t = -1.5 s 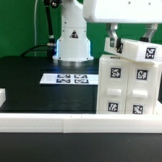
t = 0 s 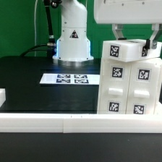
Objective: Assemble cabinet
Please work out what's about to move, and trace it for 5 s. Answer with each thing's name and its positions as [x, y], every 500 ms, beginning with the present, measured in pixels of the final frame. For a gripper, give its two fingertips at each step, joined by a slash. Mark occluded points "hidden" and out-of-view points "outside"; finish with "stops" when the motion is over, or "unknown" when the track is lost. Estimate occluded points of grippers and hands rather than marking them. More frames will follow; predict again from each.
gripper: [124, 46]/[148, 48] [129, 46]/[146, 47] [133, 47]/[142, 48] [133, 46]/[146, 47] [136, 36]/[151, 34] [132, 34]/[161, 33] [126, 34]/outside [127, 34]/outside [130, 35]/outside [139, 36]/[156, 36] [138, 41]/[141, 40]

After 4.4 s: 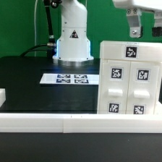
white cabinet top block: [132, 51] [132, 51] [132, 51] [131, 51] [131, 51] [131, 52] [131, 52] [130, 51] [130, 51] [133, 51] [136, 50]
gripper: [137, 35]/[158, 35] [139, 39]/[144, 39] [132, 48]/[135, 46] [130, 50]/[135, 48] [128, 50]/[136, 48] [123, 50]/[140, 49] [118, 49]/[145, 49] [117, 49]/[146, 49] [118, 49]/[144, 49] [126, 49]/[143, 49] [134, 49]/[140, 49]

